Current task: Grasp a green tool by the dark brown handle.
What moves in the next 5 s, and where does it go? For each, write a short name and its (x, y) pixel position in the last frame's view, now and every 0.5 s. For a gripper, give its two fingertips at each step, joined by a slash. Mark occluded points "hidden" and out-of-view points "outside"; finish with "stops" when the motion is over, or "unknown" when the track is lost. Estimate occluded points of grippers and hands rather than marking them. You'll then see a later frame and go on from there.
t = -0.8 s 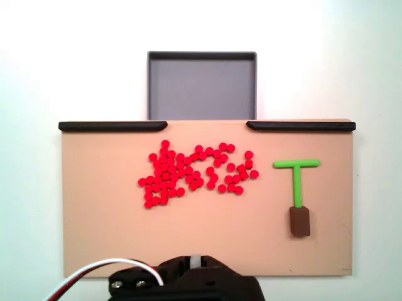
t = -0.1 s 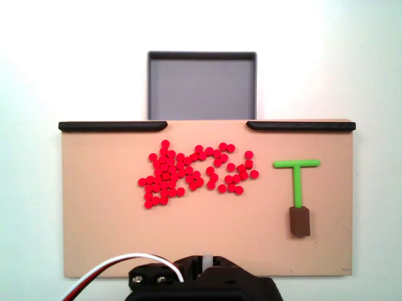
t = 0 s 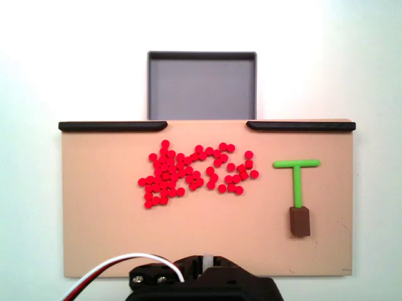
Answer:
green T-shaped tool with brown handle: (298, 198) (298, 198) (298, 198) (298, 198) (298, 198) (298, 198) (298, 198) (298, 198) (299, 197) (291, 205) (246, 231)
black robot gripper: (205, 256)/(212, 256) (206, 256)/(213, 256) (248, 248)/(255, 249) (286, 239)/(296, 239) (288, 228)/(323, 225) (270, 223)/(327, 220) (272, 221)/(324, 219) (275, 218)/(318, 216) (284, 215)/(315, 215) (279, 224)/(304, 225) (232, 252)/(257, 256)

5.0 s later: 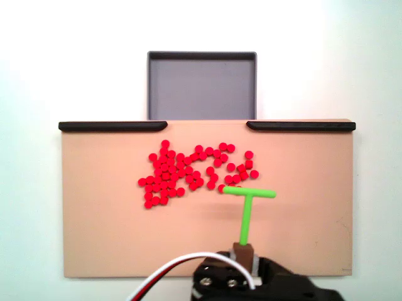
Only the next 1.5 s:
green T-shaped tool with brown handle: (246, 231) (206, 232) (207, 231) (214, 231)
black robot gripper: (232, 252)/(257, 256) (191, 253)/(216, 256) (193, 251)/(217, 254) (199, 250)/(224, 254)

